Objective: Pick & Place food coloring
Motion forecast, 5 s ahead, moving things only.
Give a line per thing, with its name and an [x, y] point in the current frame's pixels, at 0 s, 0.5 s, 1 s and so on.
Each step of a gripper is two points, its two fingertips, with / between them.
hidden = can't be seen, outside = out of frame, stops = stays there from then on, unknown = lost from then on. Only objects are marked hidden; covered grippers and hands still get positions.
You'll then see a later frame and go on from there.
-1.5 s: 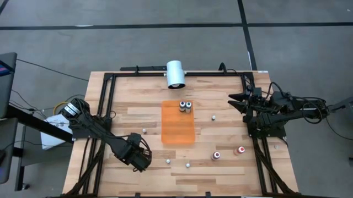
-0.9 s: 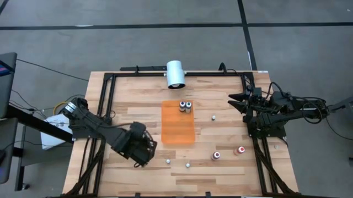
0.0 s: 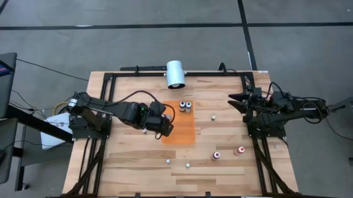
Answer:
pink food coloring bottle: [167, 117] hidden hidden hidden hidden hidden hidden hidden hidden hidden [167, 106]
robot's left gripper: [161, 116]/[166, 120] [161, 114]/[166, 117] [165, 102]/[170, 104] [166, 103]/[171, 105] [164, 106]/[169, 109] [163, 105]/[168, 108] [163, 105]/[169, 108] [160, 101]/[167, 105] [159, 101]/[166, 106] [153, 103]/[160, 107] [153, 114]/[159, 119]
robot's right gripper: [228, 101]/[228, 96] [228, 101]/[228, 96] [228, 101]/[228, 96] [227, 102]/[228, 97] [227, 102]/[227, 97] [227, 102]/[227, 97] [227, 102]/[227, 97] [227, 102]/[227, 97] [227, 103]/[227, 98] [226, 108]/[226, 103] [225, 108]/[224, 103]

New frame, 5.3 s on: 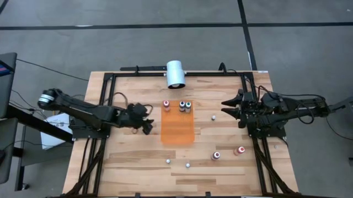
robot's left gripper: [150, 115]/[155, 120] [143, 114]/[146, 120] [139, 112]/[141, 118] [135, 109]/[139, 115] [136, 110]/[139, 116] [136, 110]/[139, 116] [135, 111]/[139, 117] [136, 115]/[138, 122] [137, 115]/[140, 122] [138, 118]/[139, 125] [138, 118]/[139, 125]
robot's right gripper: [221, 109]/[221, 104] [224, 106]/[223, 101] [224, 117]/[223, 110] [236, 137]/[236, 132] [241, 145]/[241, 141] [240, 147]/[241, 142] [242, 148]/[244, 140] [243, 147]/[245, 139] [244, 149]/[246, 141] [243, 151]/[246, 143] [241, 153]/[243, 145]

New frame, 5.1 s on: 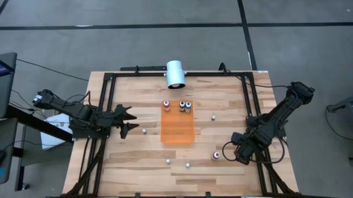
red food coloring bottle: [239, 151] [239, 151] [239, 151] [228, 142] [216, 133] [204, 125] [196, 117] [188, 108] [177, 104] [173, 104] hidden
robot's right gripper: [241, 152]/[244, 144] [240, 152]/[242, 146] [240, 151]/[242, 146] [236, 151]/[238, 146] [230, 143]/[231, 138] [207, 128]/[208, 122] [197, 120]/[198, 113] [190, 111]/[192, 105] [178, 107]/[181, 102] [177, 105]/[181, 101] [177, 109]/[180, 105]

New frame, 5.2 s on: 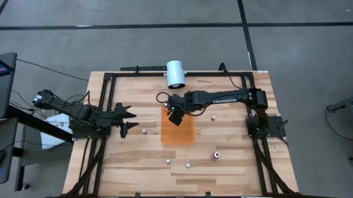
robot's right gripper: [177, 111]/[179, 107] [176, 111]/[179, 106] [178, 106]/[180, 102] [177, 109]/[179, 104] [176, 108]/[178, 102] [174, 108]/[176, 102] [174, 112]/[176, 106] [174, 110]/[176, 104] [172, 107]/[173, 102] [175, 120]/[175, 116] [175, 124]/[175, 120]

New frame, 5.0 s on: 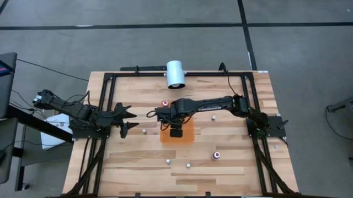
robot's right gripper: [175, 124]/[175, 120] [176, 122]/[176, 119] [175, 119]/[175, 117] [176, 115]/[176, 115] [176, 112]/[176, 112] [175, 114]/[175, 114] [175, 110]/[175, 110] [175, 108]/[175, 108] [174, 110]/[174, 110] [176, 115]/[176, 115] [194, 115]/[194, 115]

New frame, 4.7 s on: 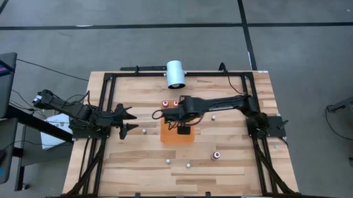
purple food coloring bottle: [216, 156] [216, 156] [216, 156] [216, 156] [216, 156] [216, 156] [216, 156] [216, 156] [215, 156] [208, 152] [193, 137]
robot's right gripper: [182, 115]/[182, 115] [205, 118]/[205, 118] [222, 140]/[222, 140] [225, 163]/[225, 162] [223, 165]/[225, 159] [219, 161]/[221, 154] [215, 159]/[218, 153] [214, 159]/[216, 153] [213, 158]/[216, 153] [208, 155]/[210, 150] [193, 142]/[194, 136]

